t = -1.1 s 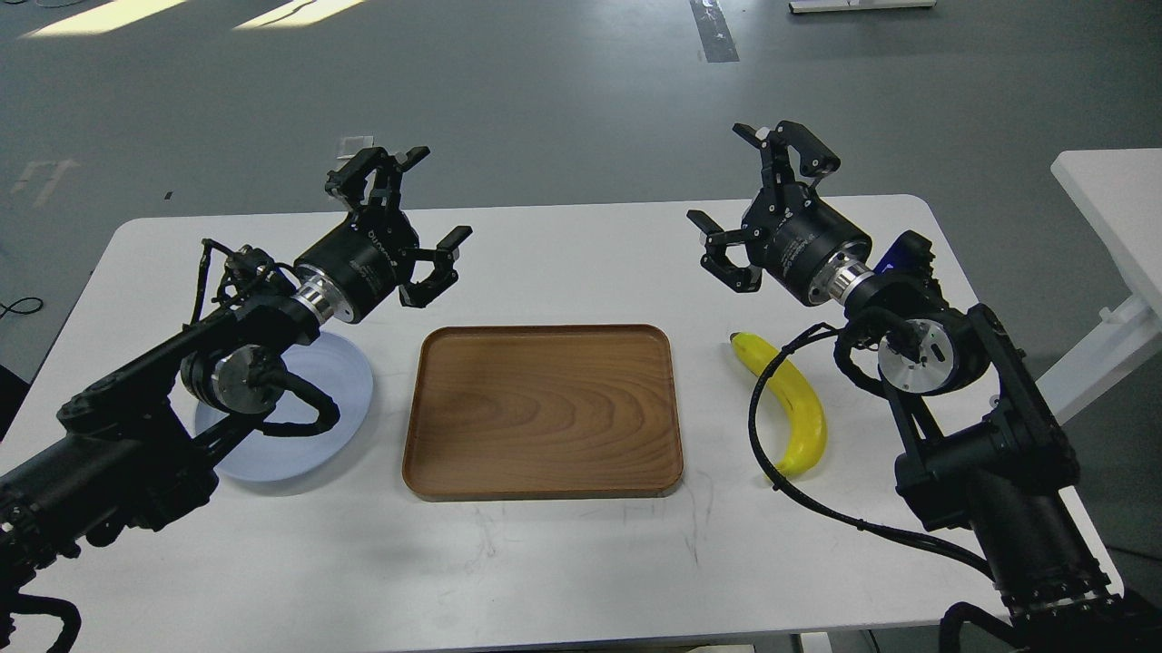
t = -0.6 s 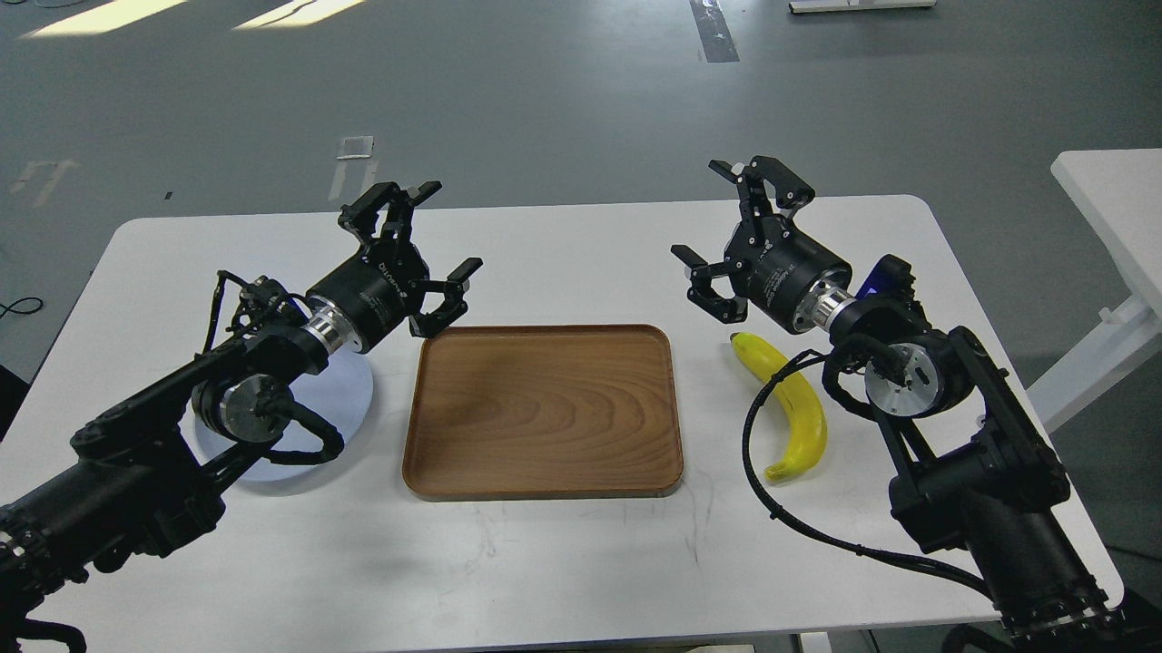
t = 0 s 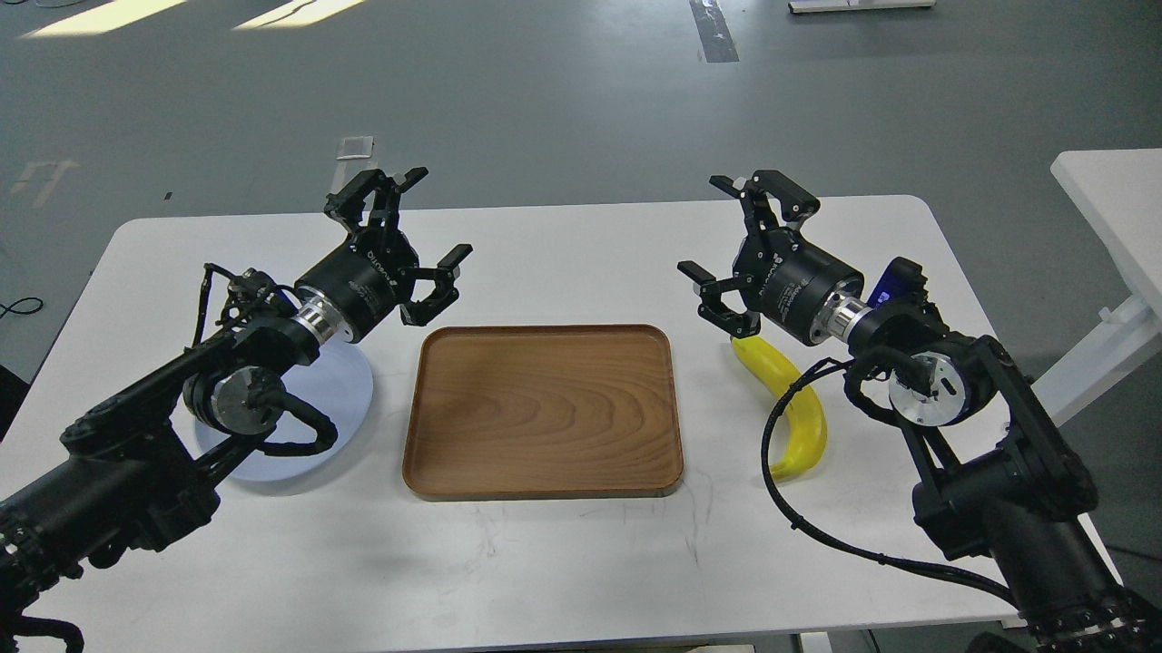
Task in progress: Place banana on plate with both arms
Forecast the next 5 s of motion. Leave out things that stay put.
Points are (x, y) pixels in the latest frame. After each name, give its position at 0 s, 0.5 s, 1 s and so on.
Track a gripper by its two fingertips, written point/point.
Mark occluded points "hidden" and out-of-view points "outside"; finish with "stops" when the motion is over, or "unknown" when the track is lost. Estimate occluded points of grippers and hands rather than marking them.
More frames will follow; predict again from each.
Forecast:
light blue plate: (285, 406) (285, 406) (285, 406) (285, 406) (285, 406) (284, 407) (280, 408) (335, 396) (445, 369) (531, 392) (557, 408)
robot's left gripper: (417, 167)/(461, 236) (417, 184)/(461, 252) (407, 195)/(451, 262) (366, 174)/(359, 221) (259, 359)/(198, 346) (242, 396)/(189, 390) (213, 411)/(213, 411) (193, 370)/(193, 370) (334, 289)/(334, 289) (480, 339)/(480, 339) (511, 354)/(502, 350)
robot's right gripper: (722, 175)/(688, 253) (738, 180)/(706, 258) (738, 190)/(707, 266) (736, 198)/(705, 274) (738, 199)/(707, 274) (736, 201)/(705, 277) (732, 204)/(702, 280) (732, 202)/(701, 278) (730, 197)/(699, 274) stops

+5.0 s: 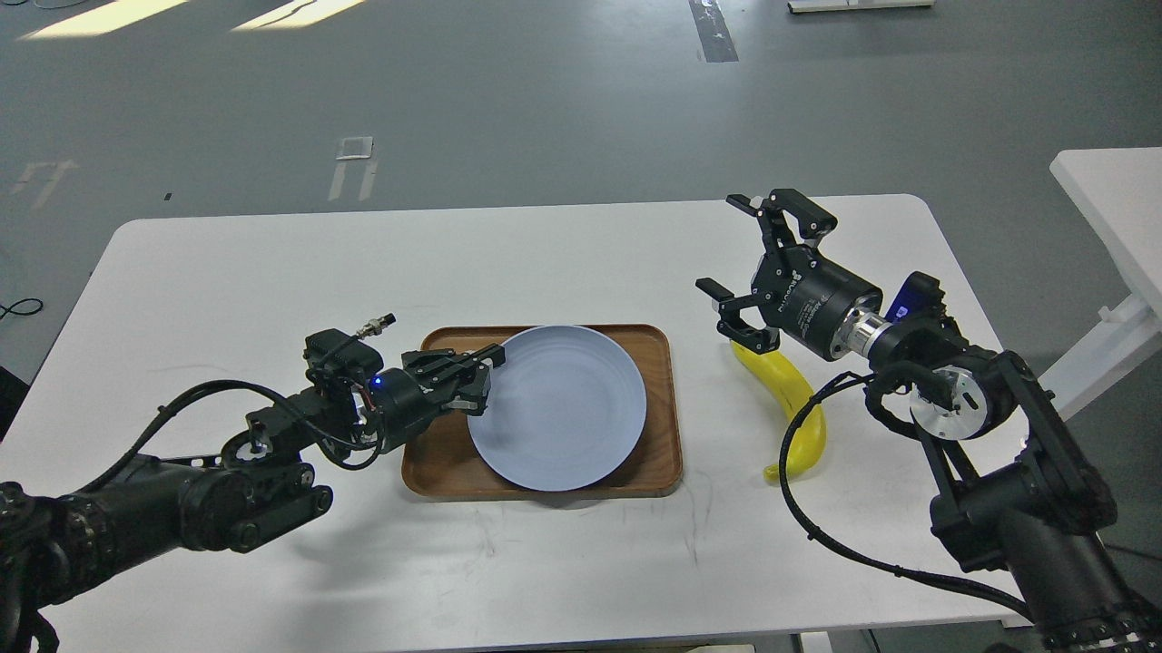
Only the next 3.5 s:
yellow banana: (790, 401) (790, 401) (790, 401) (790, 401) (783, 403) (645, 319) (591, 387) (568, 405)
robot's left gripper: (507, 353)/(506, 352) (517, 304)/(468, 299) (456, 76)/(472, 148) (411, 103)/(435, 175) (404, 106)/(427, 178) stops
robot's right gripper: (738, 195)/(705, 271) (770, 229)/(763, 301) (849, 271)/(920, 274) (768, 379)/(826, 366) (786, 399)/(786, 399) (676, 302)/(676, 302) (594, 381)/(594, 381) (548, 409)/(607, 369)

